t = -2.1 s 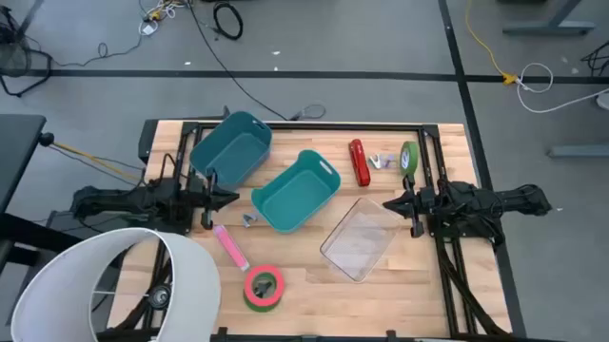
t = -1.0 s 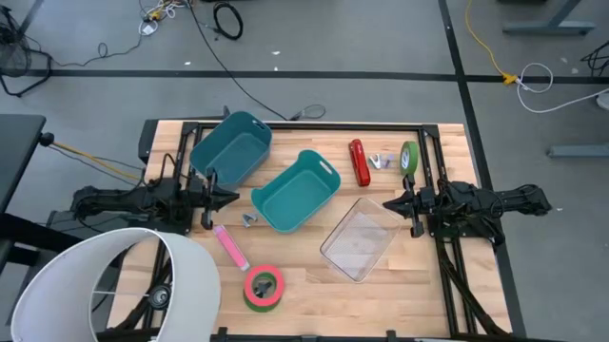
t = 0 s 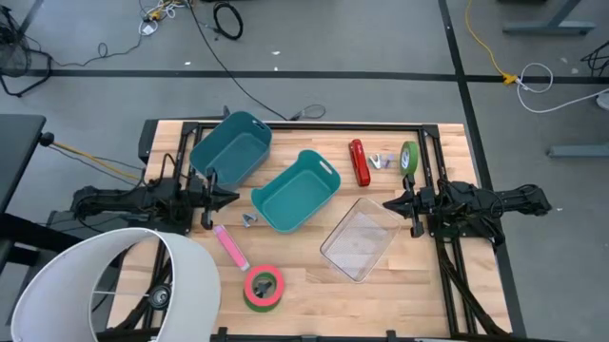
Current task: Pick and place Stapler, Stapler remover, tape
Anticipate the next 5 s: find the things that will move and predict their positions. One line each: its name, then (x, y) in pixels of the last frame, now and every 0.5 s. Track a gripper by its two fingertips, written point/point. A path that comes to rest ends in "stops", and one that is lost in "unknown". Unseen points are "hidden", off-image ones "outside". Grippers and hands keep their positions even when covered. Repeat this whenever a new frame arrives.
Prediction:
robot's left gripper: (239, 196)/(239, 197) (239, 196)/(239, 197) (239, 196)/(239, 197) (239, 192)/(239, 193) (234, 184)/(234, 185) (228, 182)/(228, 184) (229, 189)/(229, 190) (242, 204)/(241, 205) (241, 207)/(241, 208) (229, 197)/(228, 199) (232, 201)/(232, 202)

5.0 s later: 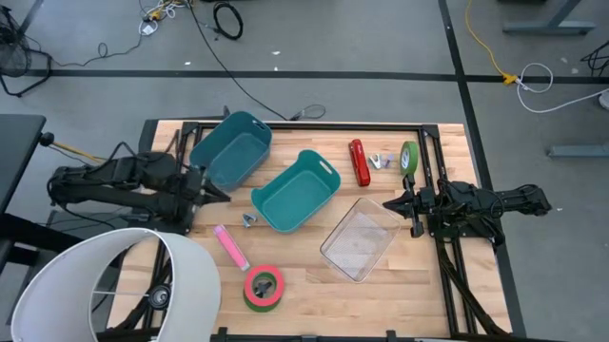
robot's left gripper: (232, 201)/(232, 202) (242, 220)/(241, 221) (241, 228)/(241, 229) (238, 245)/(237, 246) (235, 257)/(234, 258) (235, 259)/(233, 261) (240, 250)/(226, 262) (238, 245)/(223, 259) (241, 241)/(227, 256) (239, 246)/(229, 255) (238, 248)/(230, 255)

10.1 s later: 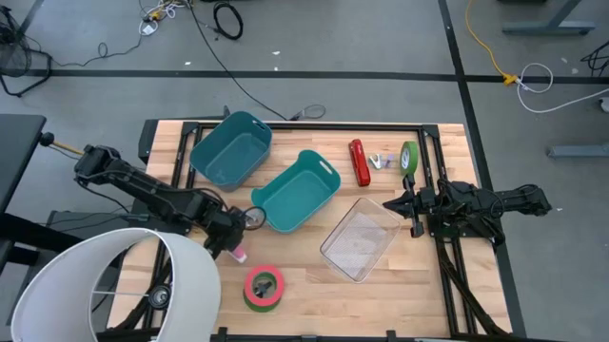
pink stapler: (226, 240) (225, 227) (223, 214) (223, 207) (225, 198) (229, 182) (241, 162) (267, 156) (292, 169) (298, 178) (299, 183)
robot's left gripper: (233, 241)/(226, 249) (232, 226)/(227, 234) (229, 212)/(225, 221) (231, 207)/(227, 217) (230, 196)/(228, 206) (230, 179)/(230, 189) (244, 154)/(246, 165) (269, 149)/(271, 159) (295, 164)/(295, 173) (301, 180)/(301, 189) (300, 177)/(302, 185)

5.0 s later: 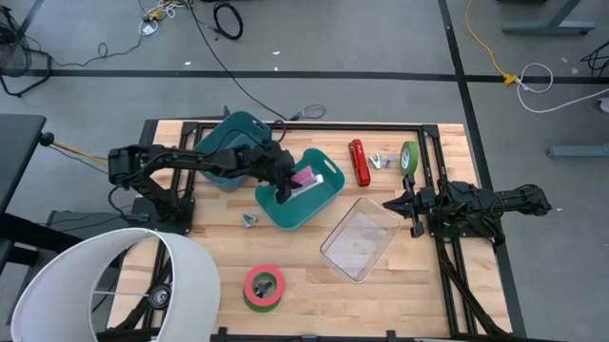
robot's left gripper: (300, 177)/(302, 185) (292, 176)/(296, 183) (291, 175)/(295, 183) (290, 173)/(296, 184) (289, 170)/(292, 183) (288, 185)/(285, 201) (270, 201)/(264, 218) (256, 215)/(249, 230) (253, 218)/(245, 232) (255, 217)/(246, 230) (256, 214)/(244, 231)

